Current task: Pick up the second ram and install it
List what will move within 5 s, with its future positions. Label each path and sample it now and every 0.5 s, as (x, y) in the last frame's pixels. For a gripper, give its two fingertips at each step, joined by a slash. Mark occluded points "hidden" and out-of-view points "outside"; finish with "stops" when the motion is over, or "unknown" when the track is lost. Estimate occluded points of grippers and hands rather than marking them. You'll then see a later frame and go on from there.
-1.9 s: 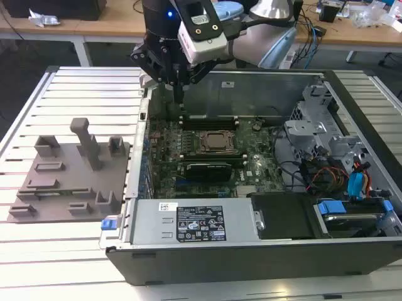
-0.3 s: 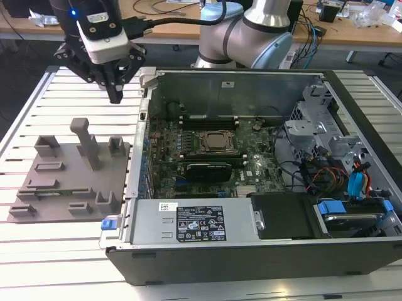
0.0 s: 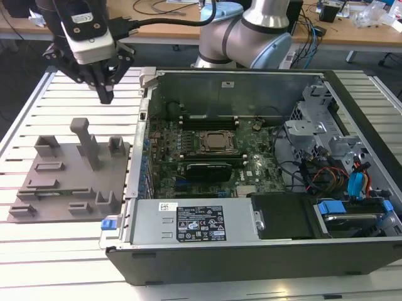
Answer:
gripper: (110, 100)/(110, 100) (97, 100)/(97, 100) (83, 102)/(83, 102) (68, 106)/(68, 106) (59, 107)/(59, 107) (45, 110)/(44, 110) (37, 119)/(37, 119) (30, 128)/(30, 128) (21, 136)/(21, 136) (21, 137)/(21, 137) (25, 131)/(25, 131)

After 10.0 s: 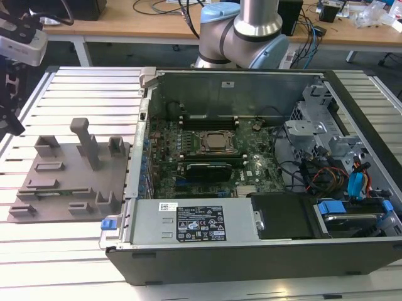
gripper: (21, 130)/(20, 130) (20, 130)/(20, 130) (19, 130)/(19, 131) (19, 131)/(19, 131) (22, 126)/(16, 135) (24, 130)/(18, 139) (28, 136)/(23, 146) (31, 140)/(26, 149) (33, 144)/(28, 153) (35, 147)/(30, 156) (37, 150)/(33, 159)

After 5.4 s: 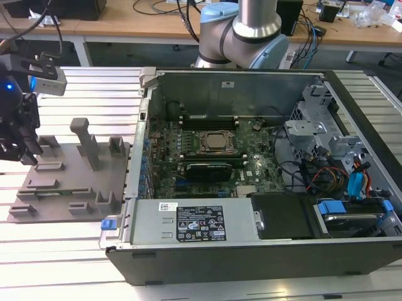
gripper: (39, 153)/(35, 162) (42, 157)/(38, 166) (44, 160)/(40, 169) (47, 164)/(42, 173) (49, 167)/(45, 176) (51, 170)/(47, 179) (53, 173)/(49, 182) (55, 176)/(51, 185) (56, 178)/(52, 187) (57, 180)/(54, 189) (59, 182)/(55, 191)

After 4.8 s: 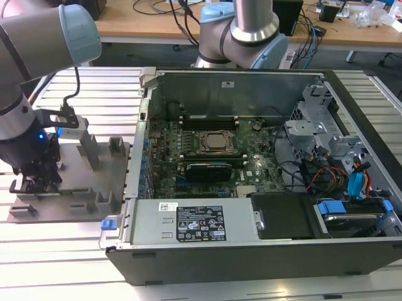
green RAM stick: (55, 193) (55, 193) (55, 192) (55, 192) (55, 192) (55, 192) (55, 192) (54, 191) (50, 185) (46, 179) (42, 174)
gripper: (58, 181)/(54, 190) (57, 181)/(54, 189) (56, 181)/(52, 190) (59, 186)/(55, 194) (59, 187)/(56, 194) (58, 190)/(57, 191) (58, 190)/(57, 191) (58, 189)/(57, 190) (53, 182)/(52, 184) (49, 177)/(48, 178) (46, 172)/(45, 173)

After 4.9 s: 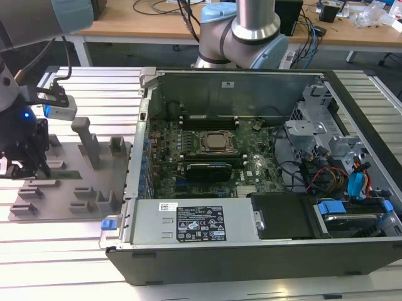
green RAM stick: (43, 175) (38, 169) (34, 162) (30, 156) (25, 149) (20, 143) (16, 138) (12, 133) (7, 125) (3, 116) (0, 107)
gripper: (47, 173)/(46, 175) (41, 165)/(40, 167) (36, 159)/(36, 160) (32, 152)/(31, 153) (27, 146)/(26, 147) (23, 139)/(22, 141) (20, 135)/(19, 137) (15, 128)/(14, 130) (10, 122)/(9, 123) (5, 113)/(4, 115) outside

